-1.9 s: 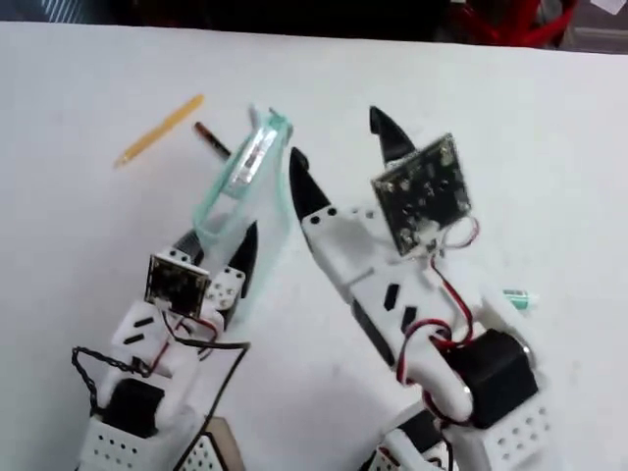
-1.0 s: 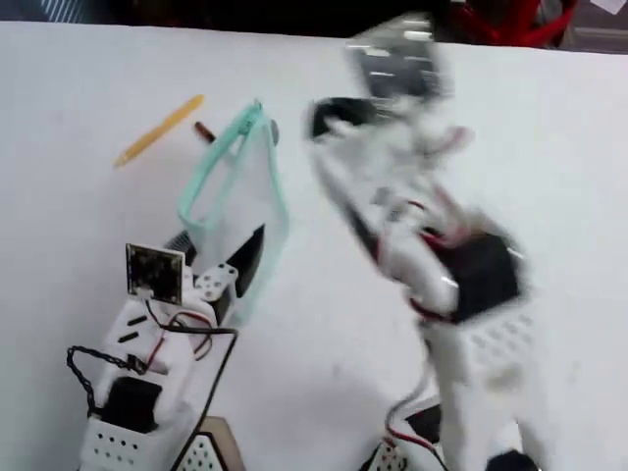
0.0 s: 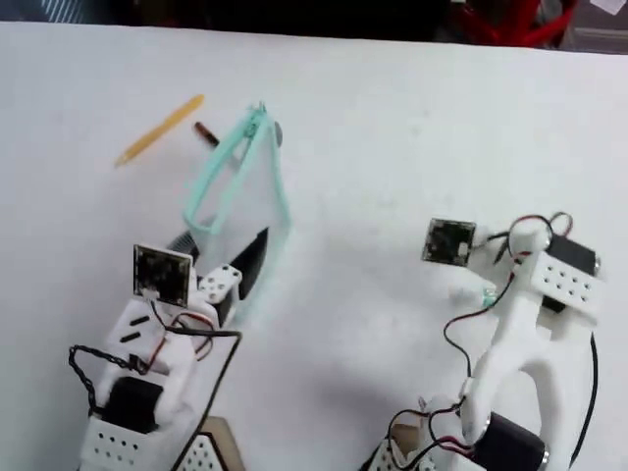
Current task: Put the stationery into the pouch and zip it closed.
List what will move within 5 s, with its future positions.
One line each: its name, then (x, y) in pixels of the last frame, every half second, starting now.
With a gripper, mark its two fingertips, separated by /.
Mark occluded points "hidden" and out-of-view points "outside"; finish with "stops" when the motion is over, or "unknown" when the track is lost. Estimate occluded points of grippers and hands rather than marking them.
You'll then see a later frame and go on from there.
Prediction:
teal mesh zipper pouch: (242, 207) (244, 208) (246, 209) (246, 211) (246, 212) (246, 212) (246, 212) (247, 212) (255, 208) (265, 201) (294, 179)
green and white glue stick: (499, 298) (495, 276) (491, 253) (393, 201) (233, 127) (206, 127) hidden hidden hidden hidden hidden
left gripper: (216, 218)/(268, 228) (218, 218)/(270, 228) (219, 219)/(272, 229) (220, 219)/(273, 231) (220, 220)/(273, 233) (220, 220)/(273, 234) (220, 220)/(273, 234) (220, 220)/(273, 234) (222, 221)/(277, 236) (226, 224)/(284, 239) (203, 233)/(270, 254)
right gripper: (499, 310)/(505, 277) (496, 288)/(501, 259) (493, 266)/(497, 241) (390, 214)/(404, 192) (220, 141)/(250, 124) (193, 143)/(226, 125) (218, 151)/(259, 127) (241, 169)/(289, 143) (257, 180)/(293, 161) (278, 177)/(290, 169) (320, 157)/(329, 150)

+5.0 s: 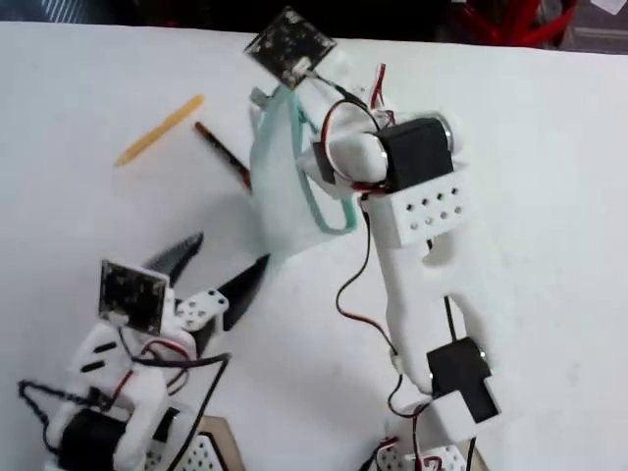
teal mesh zipper pouch: (294, 179) (365, 203) (341, 226) (348, 231) (350, 232) (350, 232) (351, 231) (352, 228) (362, 219) (373, 208) (375, 206)
black marker with brown cap: (234, 161) (234, 161) (234, 161) (234, 161) (234, 161) (231, 161) (227, 137) (228, 73) (210, 79) (188, 101) (209, 107)
left gripper: (203, 233)/(270, 254) (164, 221)/(237, 235) (187, 198)/(254, 212) (184, 164)/(240, 163) (199, 152)/(237, 142) (210, 159)/(232, 150) (219, 130)/(230, 127) (221, 63)/(235, 62) (205, 72)/(225, 77) (185, 101)/(211, 112) (208, 113)/(233, 125)
right gripper: (320, 157)/(329, 150) (366, 188)/(374, 180) (360, 211)/(366, 203) (361, 229)/(367, 220) (360, 244)/(366, 235) (360, 246)/(366, 237) (362, 246)/(368, 237) (364, 245)/(370, 237) (377, 230)/(384, 223) (393, 211)/(401, 206) (392, 205)/(400, 200)

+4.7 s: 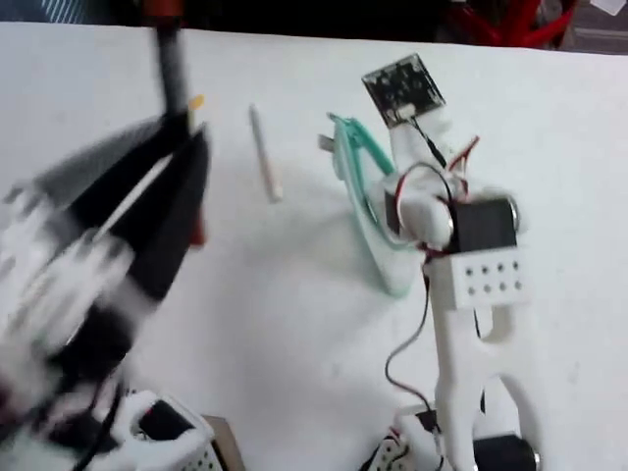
teal mesh zipper pouch: (378, 204) (373, 207) (369, 210) (373, 208) (373, 208) (378, 206) (386, 202) (391, 198) (394, 196) (395, 198) (408, 197)
black marker with brown cap: (179, 110) (229, 105) (279, 99) (339, 93) (341, 79) (355, 71) (360, 100) hidden hidden hidden (403, 249)
left gripper: (177, 113)/(205, 127) (229, 112)/(252, 123) (281, 112)/(299, 120) (333, 114)/(349, 120) (336, 96)/(353, 102) (350, 89)/(367, 95) (359, 111)/(383, 119) (312, 148)/(351, 161) (281, 178)/(328, 193) (283, 180)/(323, 193) (260, 143)/(306, 146)
right gripper: (399, 204)/(408, 199) (386, 205)/(395, 200) (373, 206)/(382, 201) (387, 199)/(395, 194) (387, 199)/(395, 194) (395, 195)/(404, 190) (410, 191)/(419, 186) (421, 188)/(430, 183) (427, 186)/(436, 181) (432, 196)/(441, 191) (456, 200)/(465, 196)

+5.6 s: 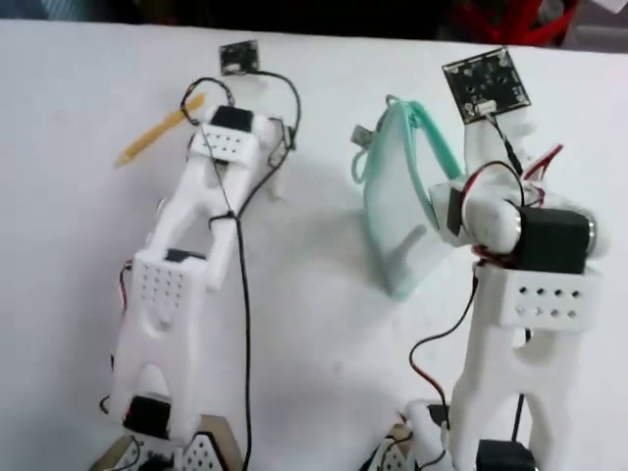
teal mesh zipper pouch: (411, 199) (411, 199) (411, 199) (404, 200) (399, 201) (372, 211) (372, 211) (375, 210) (379, 208) (383, 206) (388, 204)
pale lavender pen: (265, 152) (265, 152) (255, 137) hidden (145, 49) (137, 123) (281, 79) hidden hidden hidden hidden
left gripper: (248, 137)/(286, 142) (254, 146)/(272, 148) (248, 129)/(261, 131) (229, 58)/(246, 59) (133, 48)/(181, 56) (140, 166)/(175, 179) (279, 102)/(304, 111) (288, 112)/(323, 125) (298, 122)/(343, 139) (274, 125)/(328, 141) (144, 109)/(201, 110)
right gripper: (459, 197)/(468, 193) (459, 197)/(468, 193) (459, 199)/(468, 195) (449, 202)/(457, 197) (442, 203)/(450, 198) (406, 218)/(415, 213) (406, 218)/(415, 213) (412, 215)/(421, 210) (418, 212)/(427, 207) (425, 208)/(434, 203) (432, 201)/(441, 196)

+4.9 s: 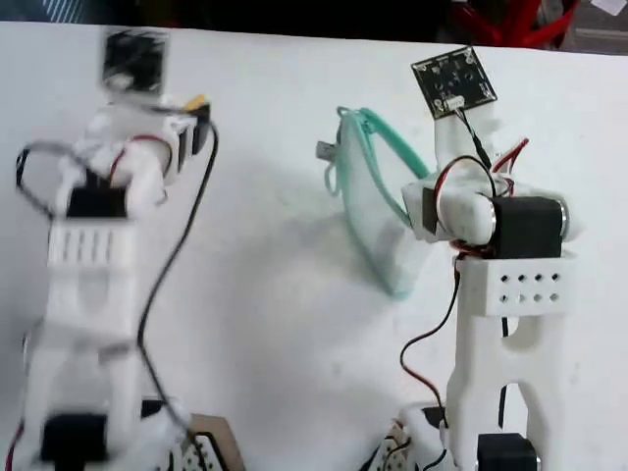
yellow pen: (160, 131) (160, 131) (171, 138) (198, 152) (204, 154) (204, 154) (205, 151) (204, 99) (140, 64) (92, 123) (207, 125)
left gripper: (147, 103)/(207, 105) (132, 132)/(178, 129) (138, 150)/(167, 151) (175, 150)/(190, 163) (160, 126)/(196, 144) (174, 143)/(213, 141) (189, 142)/(213, 140) (196, 88)/(213, 88) (125, 53)/(155, 56) (72, 118)/(108, 124) (195, 123)/(223, 128)
right gripper: (435, 200)/(444, 195) (423, 202)/(432, 197) (416, 203)/(425, 198) (416, 203)/(425, 198) (422, 202)/(431, 197) stops

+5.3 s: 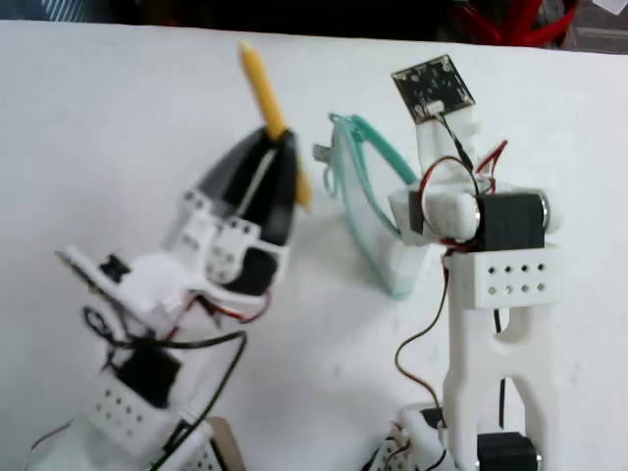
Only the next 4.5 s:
teal mesh zipper pouch: (384, 205) (384, 205) (384, 205) (383, 205) (382, 204) (384, 204) (394, 197) (399, 189) (422, 183) (428, 182)
yellow pen: (276, 127) (328, 108) (380, 90) (377, 131) (374, 172) hidden hidden hidden (425, 165) (433, 160)
left gripper: (268, 127)/(292, 131) (319, 107)/(341, 111) (370, 87)/(390, 92) (357, 125)/(378, 131) (345, 163)/(367, 171) (320, 193)/(374, 215) (331, 226)/(375, 250) (396, 235)/(440, 266) (404, 212)/(440, 233) (407, 212)/(436, 230)
right gripper: (422, 202)/(431, 197) (422, 202)/(431, 197) (422, 201)/(431, 196) (420, 200)/(429, 195) (418, 199)/(427, 194) (421, 199)/(430, 194) (432, 189)/(441, 187) (435, 183)/(444, 184) (443, 178)/(457, 181) (444, 177)/(464, 182)

